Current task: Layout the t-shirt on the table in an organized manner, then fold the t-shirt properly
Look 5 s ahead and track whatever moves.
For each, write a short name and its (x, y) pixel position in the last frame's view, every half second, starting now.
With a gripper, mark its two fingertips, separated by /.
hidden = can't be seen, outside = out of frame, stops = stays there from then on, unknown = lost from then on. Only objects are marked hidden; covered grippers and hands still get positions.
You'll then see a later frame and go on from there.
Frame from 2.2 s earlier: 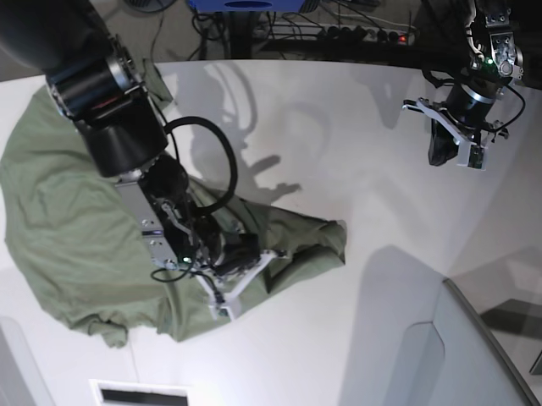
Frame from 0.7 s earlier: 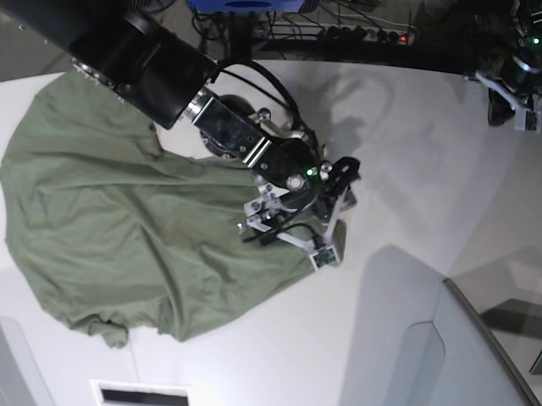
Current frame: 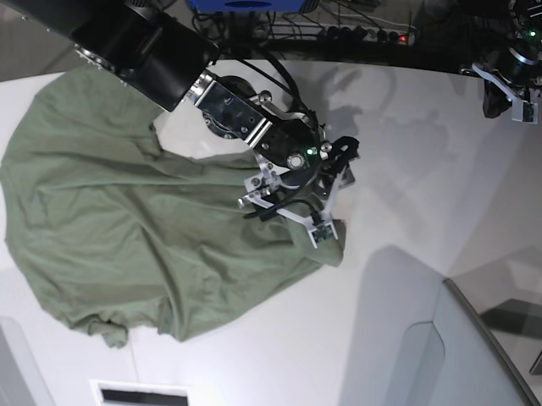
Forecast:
robot's left gripper: (491, 115)/(491, 114) (491, 117)/(491, 117) (475, 139)/(475, 139) (477, 145)/(477, 145) (476, 149)/(475, 149) (472, 129)/(471, 129) (473, 132)/(472, 132) (473, 133)/(473, 133) (474, 137)/(473, 137) (473, 137)/(472, 136) (483, 143)/(482, 143)
robot's right gripper: (331, 190)/(292, 207) (310, 201)/(293, 208) (318, 205)/(316, 206) (250, 240)/(234, 238) (309, 229)/(275, 243) (288, 252)/(256, 267) (292, 241)/(261, 258) (271, 243)/(258, 250) (284, 231)/(265, 241) (277, 230)/(276, 230) (337, 204)/(337, 204)

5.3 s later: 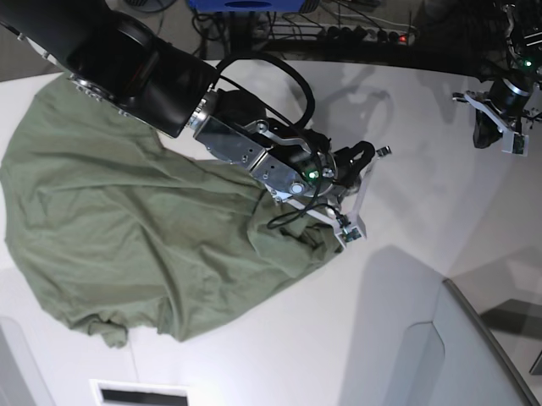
robot's right gripper: (355, 186)/(355, 186) (329, 243)/(306, 257) (288, 244)/(261, 260) (304, 241)/(281, 255) (293, 239)/(270, 252) (301, 242)/(277, 255) (310, 242)/(288, 257) (311, 242)/(289, 258) (297, 230)/(275, 245) (305, 246)/(283, 260) (285, 239)/(263, 253)

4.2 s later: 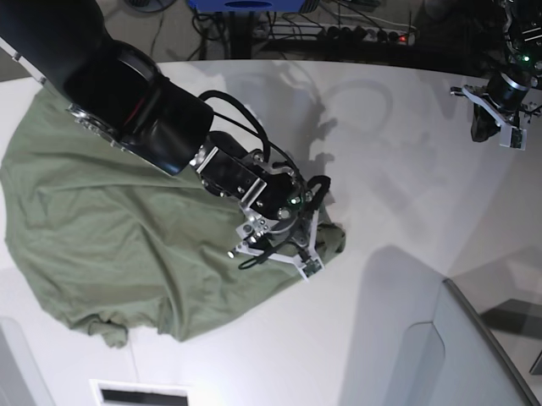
robot's right gripper: (301, 233)/(279, 247) (287, 241)/(265, 255) (288, 235)/(266, 249) (294, 229)/(272, 243) (290, 234)/(268, 248) (282, 240)/(260, 254) (281, 239)/(259, 253) (282, 241)/(272, 248) (292, 242)/(269, 258) (272, 245)/(271, 246) (335, 226)/(334, 227)

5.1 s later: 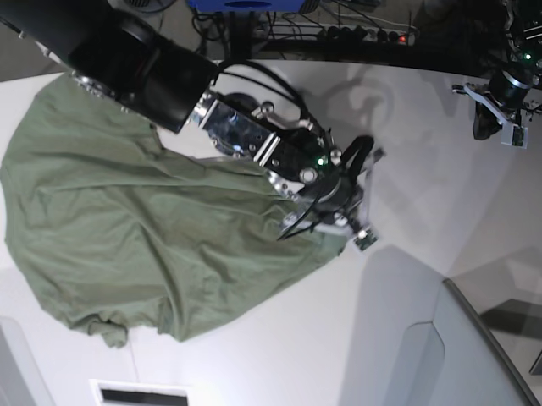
green t-shirt: (141, 216) (164, 205) stops
robot's left gripper: (480, 137)/(480, 137) (481, 149)/(480, 149) (421, 142)/(407, 135) (390, 125)/(356, 115) (370, 105)/(342, 106) (373, 124)/(348, 128) (380, 139)/(367, 144) (373, 145)/(373, 145) (385, 144)/(384, 144) (388, 155)/(387, 155) (388, 155)/(387, 155)
robot's right gripper: (354, 208)/(353, 208) (367, 134)/(360, 140) (331, 211)/(302, 226) (285, 194)/(257, 208) (272, 194)/(244, 208) (272, 189)/(243, 203) (266, 188)/(238, 202) (222, 204)/(192, 212) (76, 183)/(58, 170) (31, 141)/(19, 123) (40, 114)/(28, 97)

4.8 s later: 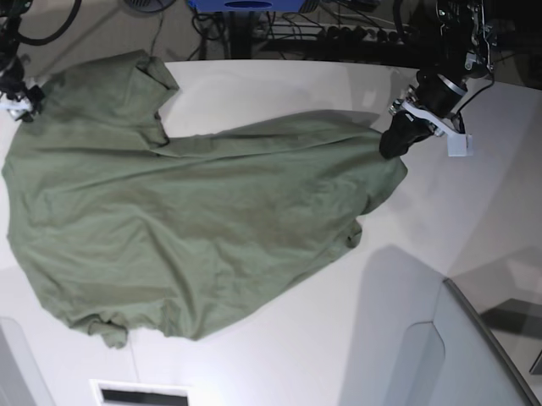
green t-shirt: (169, 204) (169, 204) (170, 207) (174, 215) (183, 228) (211, 281) (237, 331) (239, 343) (173, 323) (50, 286) (53, 299)
robot's left gripper: (388, 155)/(387, 155) (388, 155)/(387, 155) (391, 152)/(390, 152) (401, 175)/(400, 175) (424, 191)/(423, 191) (477, 291)/(476, 291) (516, 347)/(515, 347) outside outside (524, 391)/(524, 391) (436, 263)/(435, 263)
robot's right gripper: (35, 121)/(23, 104) (54, 125)/(41, 109) (45, 126)/(44, 125) (12, 186)/(11, 184) outside outside outside outside outside outside outside

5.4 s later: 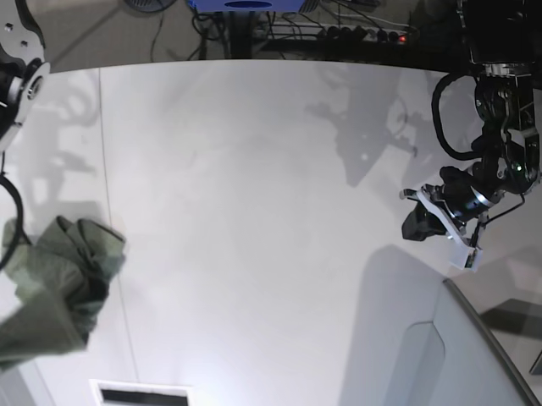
green t-shirt: (53, 286) (49, 272) (49, 263) (47, 263) (47, 263) (47, 263) (47, 263) (48, 263) (65, 256) (125, 234) (144, 228)
robot's left gripper: (408, 235)/(407, 235) (411, 232)/(410, 232) (411, 232)/(410, 232) (411, 219)/(410, 219) (432, 210)/(431, 210) (464, 189)/(463, 189) (463, 191)/(462, 191) (464, 190)/(463, 190) (463, 194)/(462, 194) (465, 190)/(464, 190) (417, 176)/(416, 175)
robot's right gripper: outside outside outside outside (85, 289)/(52, 291) (102, 283)/(72, 282) (100, 266)/(81, 265) (82, 266)/(81, 266) (199, 273)/(198, 274) (317, 237)/(316, 238) (272, 255)/(244, 264)

